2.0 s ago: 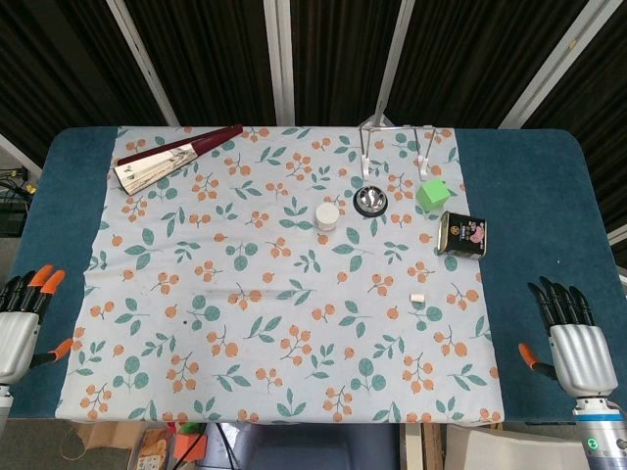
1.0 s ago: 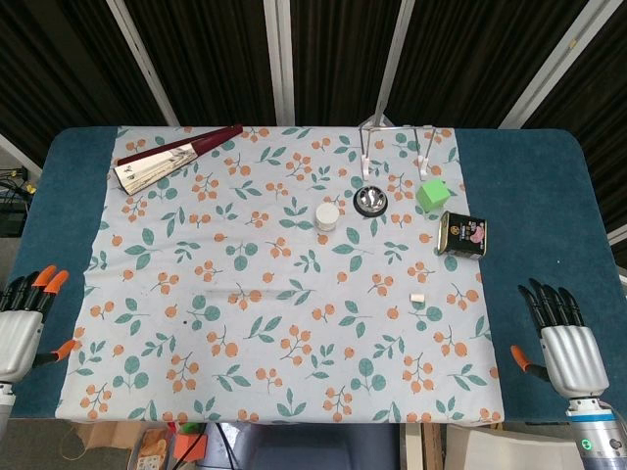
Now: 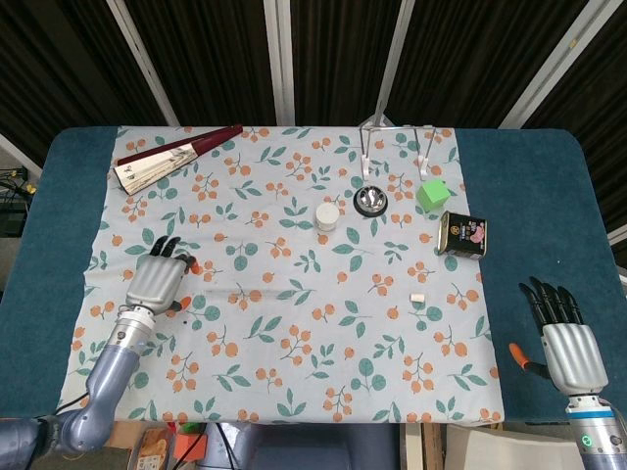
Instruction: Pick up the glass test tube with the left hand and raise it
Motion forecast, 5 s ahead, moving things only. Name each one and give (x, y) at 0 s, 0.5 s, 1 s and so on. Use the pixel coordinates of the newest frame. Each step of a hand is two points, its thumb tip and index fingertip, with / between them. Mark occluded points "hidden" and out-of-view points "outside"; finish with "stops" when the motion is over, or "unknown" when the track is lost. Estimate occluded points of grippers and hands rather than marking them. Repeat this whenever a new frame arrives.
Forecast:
clear glass test tube: (249, 293) (249, 293) (249, 293) (250, 292) (249, 275) (243, 247) (238, 235) (239, 234) (244, 233) stops
left robot hand: (189, 299)/(198, 269) (222, 302)/(228, 280) (234, 298)/(237, 284) (236, 292)/(238, 278) (235, 280)/(236, 267) (226, 256)/(226, 242) (219, 243)/(219, 230) (220, 241)/(220, 229) (225, 240)/(225, 228) stops
right robot hand: (510, 345)/(520, 284) (513, 345)/(523, 284) (511, 345)/(522, 284) (511, 345)/(521, 285) (507, 344)/(518, 284) (482, 331)/(485, 288) (442, 323)/(440, 298) (425, 314)/(424, 292) (421, 307)/(421, 288) stops

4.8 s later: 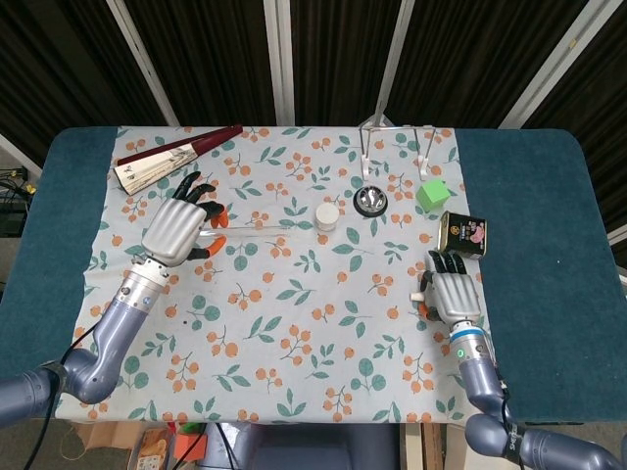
clear glass test tube: (244, 232) (243, 232) (243, 232) (245, 231) (258, 230) (274, 229) (284, 226) (286, 222) (290, 222) (291, 225) (295, 227)
small white stopper: (417, 298) (417, 297) (417, 295) (413, 286) (404, 255) (390, 224) (379, 208) (371, 203) (361, 202) stops
left robot hand: (224, 238)/(224, 226) (224, 238)/(224, 226) (224, 238)/(224, 226) (226, 238)/(226, 226) (240, 238)/(239, 226) (258, 237)/(257, 225) (271, 236)/(270, 223) (277, 235)/(273, 222) (280, 234)/(276, 221) (279, 237)/(276, 225) (283, 240)/(280, 229)
right robot hand: (420, 304)/(422, 291) (420, 302)/(421, 290) (419, 301)/(420, 289) (416, 292)/(415, 280) (406, 261)/(406, 248) (393, 231)/(393, 216) (383, 214)/(381, 199) (376, 209)/(373, 195) (366, 209)/(360, 193) (360, 207)/(354, 189) (359, 207)/(354, 189)

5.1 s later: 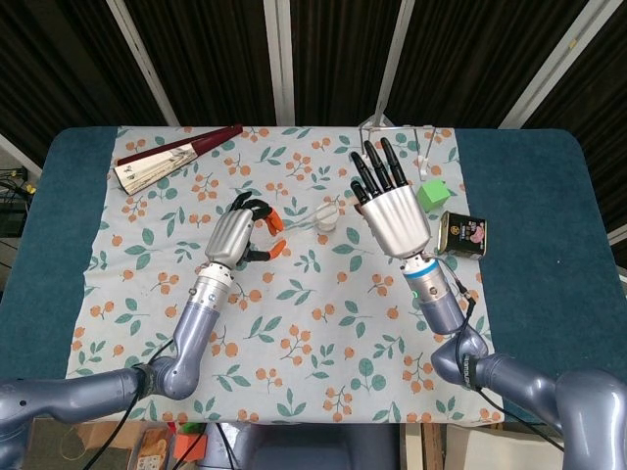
clear glass test tube: (296, 227) (300, 229) (303, 231) stops
small white stopper: (360, 202) (359, 202) (358, 202) (355, 203) (351, 205) (349, 207) (348, 209) (346, 210) stops
left robot hand: (284, 241)/(281, 229) (288, 244)/(285, 231) (291, 245)/(288, 233) (292, 246)/(289, 233) (292, 246)/(289, 233) stops
right robot hand: (360, 208)/(355, 189) (360, 208)/(355, 190) (361, 209)/(356, 190) (360, 210)/(354, 191) (358, 211)/(352, 192) (355, 213)/(349, 194) (354, 215)/(348, 196) (352, 216)/(345, 198) stops

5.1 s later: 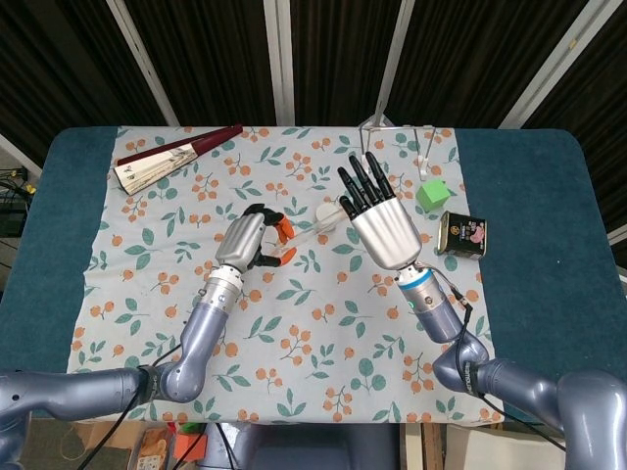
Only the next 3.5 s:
clear glass test tube: (307, 234) (308, 235) (307, 234) (306, 233) (304, 234) (284, 255) (270, 275) (263, 279)
small white stopper: (344, 214) (344, 216) (344, 216) (343, 213) (343, 214) (326, 245) (314, 271) (307, 284)
left robot hand: (295, 249)/(292, 237) (296, 249)/(294, 237) (297, 248)/(295, 236) (296, 247)/(293, 234) (292, 249)/(289, 236) (269, 265)/(268, 253) (255, 283)/(256, 270) (244, 293)/(249, 267)
right robot hand: (351, 219)/(343, 201) (351, 221)/(343, 203) (351, 222)/(342, 201) (357, 219)/(343, 191) (371, 215)/(352, 174) (394, 216)/(372, 165) (402, 222)/(381, 167) (412, 228)/(393, 177)

